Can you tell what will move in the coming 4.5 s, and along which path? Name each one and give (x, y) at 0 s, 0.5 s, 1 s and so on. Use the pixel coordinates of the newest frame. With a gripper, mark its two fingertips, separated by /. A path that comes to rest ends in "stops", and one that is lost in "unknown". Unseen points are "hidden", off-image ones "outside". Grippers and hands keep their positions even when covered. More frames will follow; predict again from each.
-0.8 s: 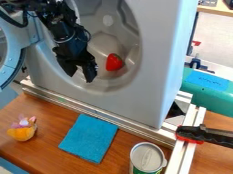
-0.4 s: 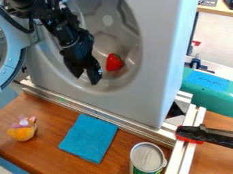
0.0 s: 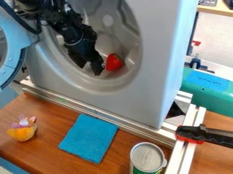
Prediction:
red toy strawberry: (114, 62) (114, 62) (113, 62) (108, 63) (82, 66) (71, 105) (82, 143) (91, 173) (93, 173) (96, 173)
black robot gripper: (82, 68)/(98, 75) (93, 65)/(108, 72) (102, 65)/(115, 70) (100, 65)/(113, 70) (74, 68)/(89, 74) (63, 106)/(78, 113) (75, 144)/(90, 147) (84, 173)/(100, 173) (84, 170)/(104, 173) (84, 160)/(103, 173)

